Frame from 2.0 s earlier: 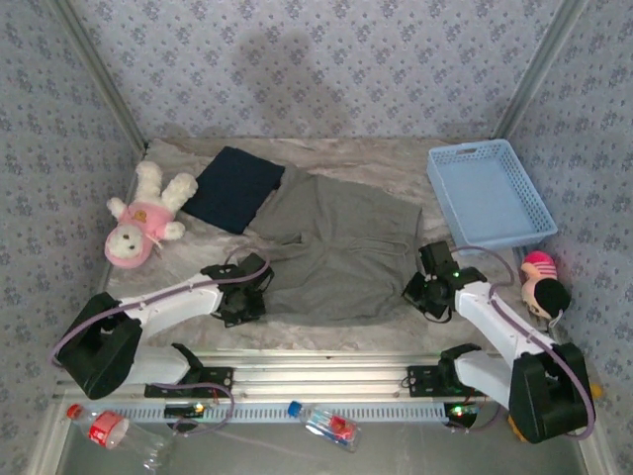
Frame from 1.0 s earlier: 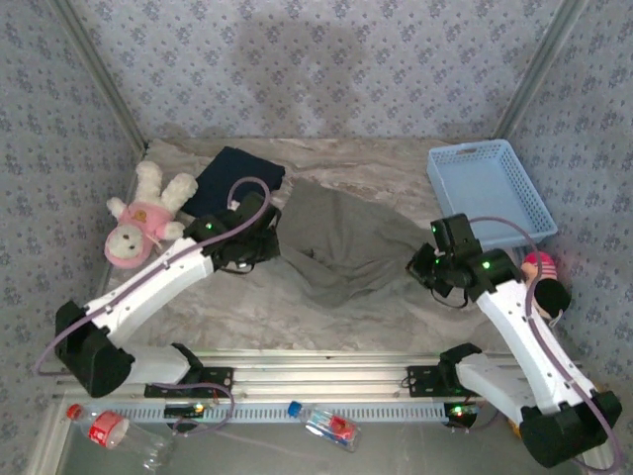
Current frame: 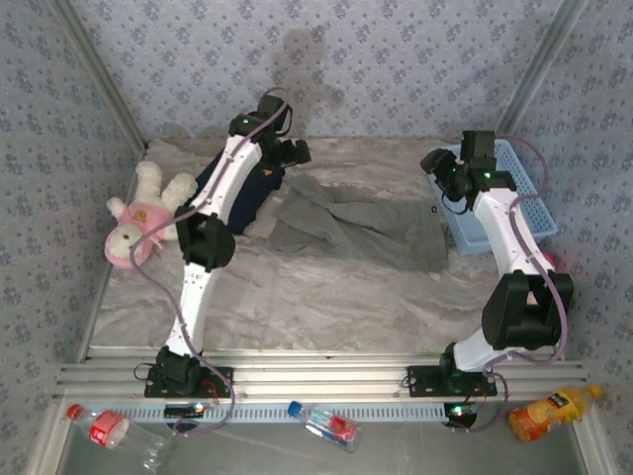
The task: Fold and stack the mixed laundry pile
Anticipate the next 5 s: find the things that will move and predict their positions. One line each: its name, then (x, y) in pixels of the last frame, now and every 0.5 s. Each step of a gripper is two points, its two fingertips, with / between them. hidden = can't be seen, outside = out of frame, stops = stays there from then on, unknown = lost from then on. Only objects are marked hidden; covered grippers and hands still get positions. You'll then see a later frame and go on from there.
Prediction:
gray shorts: (356, 227) (356, 227) (356, 227) (356, 227) (355, 228) (355, 228) (352, 237) (334, 267) (335, 275) stops
robot's left gripper: (272, 171)/(302, 161) (266, 211)/(292, 203) (273, 222)/(291, 211) (280, 215)/(280, 215) (262, 246)/(277, 238) (305, 209)/(308, 208) (317, 243)/(318, 243) (281, 283)/(289, 282) (248, 255)/(270, 249) (253, 280)/(254, 279) (249, 293)/(250, 293)
robot's right gripper: (427, 164)/(442, 181) (392, 227)/(408, 236) (389, 251)/(406, 259) (397, 256)/(414, 264) (392, 260)/(410, 268) (404, 241)/(408, 244) (405, 246)/(409, 248) (392, 284)/(400, 288) (380, 240)/(396, 249) (310, 243)/(327, 246) (291, 262)/(308, 254)

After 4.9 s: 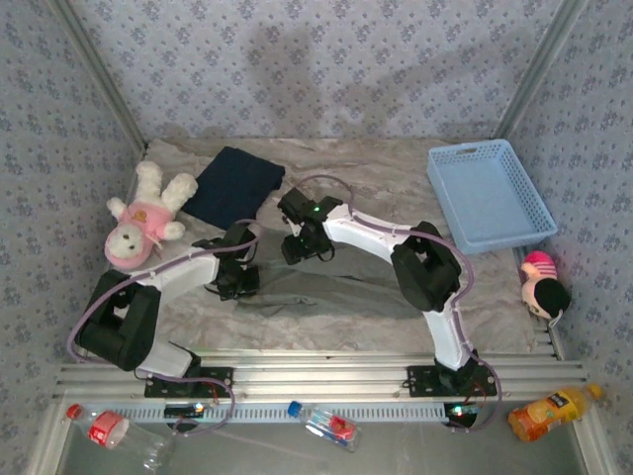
robot's left gripper: (249, 293)/(250, 293) (249, 293)/(250, 293) (248, 295)/(249, 294) (246, 270)/(249, 269) (251, 281)/(252, 281) (249, 290)/(250, 289) (257, 258)/(262, 256) (259, 255)/(262, 254) (256, 253)/(270, 250) (260, 250)/(279, 245) (253, 270)/(272, 265)
robot's right gripper: (293, 258)/(310, 251) (295, 269)/(304, 262) (299, 225)/(308, 221) (314, 244)/(319, 242) (294, 281)/(297, 281) (318, 232)/(321, 232) (335, 245)/(340, 244) (396, 257)/(401, 259) (400, 245)/(422, 254) (413, 282)/(444, 301) (414, 294)/(431, 311)

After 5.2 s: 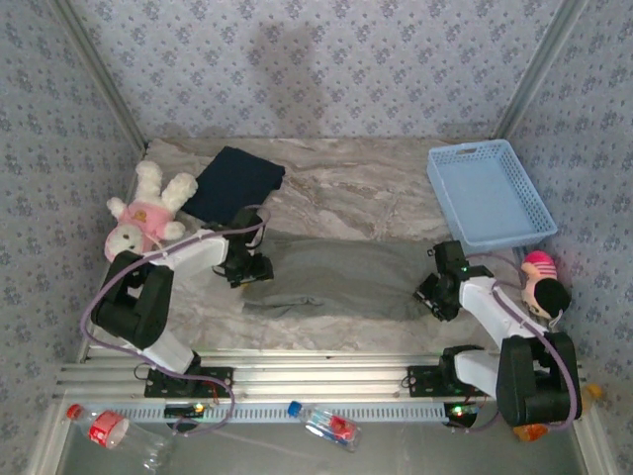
gray shorts: (339, 276) (348, 266) (346, 257) (314, 260) (278, 269) (284, 268) (313, 264) (346, 259) (352, 257) stops
robot's left gripper: (248, 283)/(267, 279) (250, 288)/(268, 285) (295, 270)/(314, 269) (225, 270)/(246, 260) (218, 289)/(239, 278) (225, 289)/(234, 285) (288, 273)/(298, 273) (272, 279)/(284, 279) (302, 295)/(302, 295) (312, 288)/(313, 288) (313, 287)/(314, 287)
robot's right gripper: (419, 299)/(430, 309) (423, 277)/(425, 278) (434, 241)/(437, 242) (326, 240)/(328, 239) (285, 271)/(305, 260) (336, 254)/(361, 253) (365, 239)/(393, 244) (330, 246)/(357, 246) (327, 261)/(355, 255) (353, 254)/(353, 254) (347, 227)/(348, 227)

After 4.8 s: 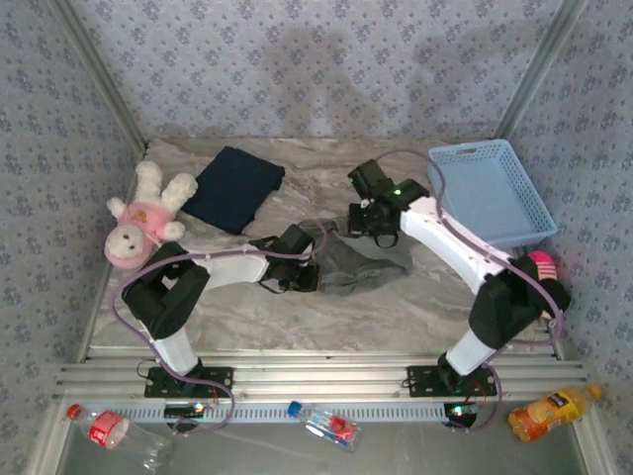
gray shorts: (356, 254) (351, 254) (351, 254) (351, 254) (351, 254) (352, 252) (333, 258) (325, 260) (327, 255) (329, 248) (330, 245)
robot's left gripper: (313, 287)/(314, 287) (311, 289)/(311, 289) (253, 275)/(274, 273) (294, 266)/(317, 262) (319, 265)/(337, 263) (329, 238)/(330, 238) (280, 258)/(302, 259) (299, 256)/(306, 255) (298, 261)/(305, 261) (304, 215)/(322, 217) (309, 245)/(315, 246)
robot's right gripper: (360, 228)/(360, 228) (315, 259)/(319, 260) (335, 222)/(350, 228) (392, 253)/(406, 261) (401, 261)/(414, 269) (407, 262)/(420, 270) (397, 243)/(407, 249) (355, 237)/(357, 238) (357, 237)/(358, 238) (361, 271)/(364, 272) (351, 250)/(354, 252)

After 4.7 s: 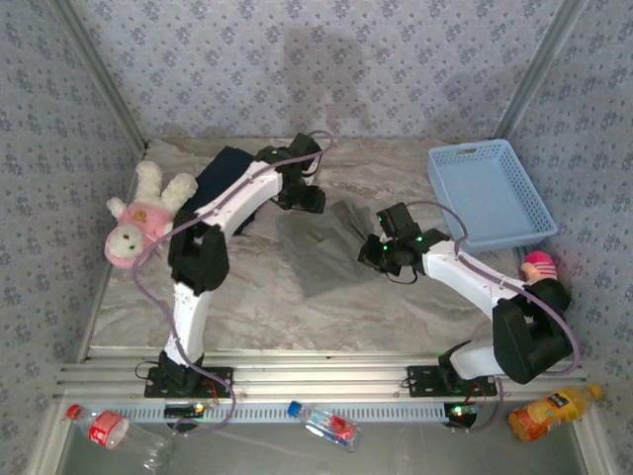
gray shorts: (330, 245) (330, 245) (330, 245) (331, 245) (332, 245) (333, 242) (324, 227) (307, 200) (266, 182) (228, 172) (220, 181)
robot's left gripper: (299, 208)/(317, 210) (317, 271)/(323, 271) (302, 266)/(324, 268) (269, 260)/(299, 251) (291, 262)/(308, 257) (309, 250)/(310, 249) (308, 225)/(309, 225) (288, 198)/(289, 198) (246, 173)/(247, 173) (211, 153)/(211, 153) (183, 170)/(204, 161)
robot's right gripper: (361, 260)/(365, 261) (355, 254)/(358, 256) (351, 243)/(373, 254) (349, 227)/(379, 232) (339, 247)/(363, 247) (348, 246)/(349, 247) (350, 233)/(352, 234) (334, 203)/(335, 203) (286, 191)/(288, 192) (248, 176)/(249, 177) (236, 189)/(247, 198)

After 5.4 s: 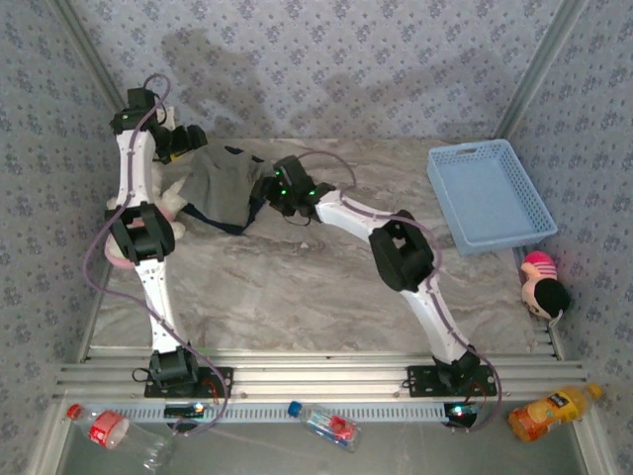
gray shorts: (225, 184) (228, 184) (231, 184) (239, 186) (258, 190) stops
folded navy garment: (233, 189) (233, 189) (236, 190) (245, 192) (263, 194) (263, 194) (263, 194) (265, 194) stops
robot's left gripper: (183, 155)/(204, 145) (232, 151)/(256, 147) (240, 172)/(258, 169) (267, 175)/(267, 175) (273, 180)/(292, 179) (267, 164)/(283, 163) (278, 181)/(283, 181) (286, 169)/(289, 169) (287, 185)/(310, 187) (263, 163)/(264, 163) (261, 169)/(270, 163)
robot's right gripper: (257, 191)/(273, 201) (326, 189)/(350, 202) (366, 189)/(389, 202) (373, 197)/(396, 210) (374, 197)/(397, 211) (375, 195)/(398, 209) (375, 194)/(399, 208) (376, 197)/(399, 210) (378, 195)/(401, 209) (379, 194)/(403, 208) (382, 206)/(407, 220)

